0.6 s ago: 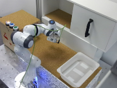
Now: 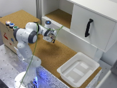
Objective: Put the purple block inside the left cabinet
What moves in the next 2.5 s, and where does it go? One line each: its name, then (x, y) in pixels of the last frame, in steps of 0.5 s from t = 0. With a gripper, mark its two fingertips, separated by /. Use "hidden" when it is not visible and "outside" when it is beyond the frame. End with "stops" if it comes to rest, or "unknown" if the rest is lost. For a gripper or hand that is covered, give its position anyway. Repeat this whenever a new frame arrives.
gripper: (54, 37)/(48, 35) (54, 37)/(49, 34) (55, 38)/(50, 35) (54, 38)/(51, 36) (54, 37)/(52, 36) (53, 32)/(51, 31)

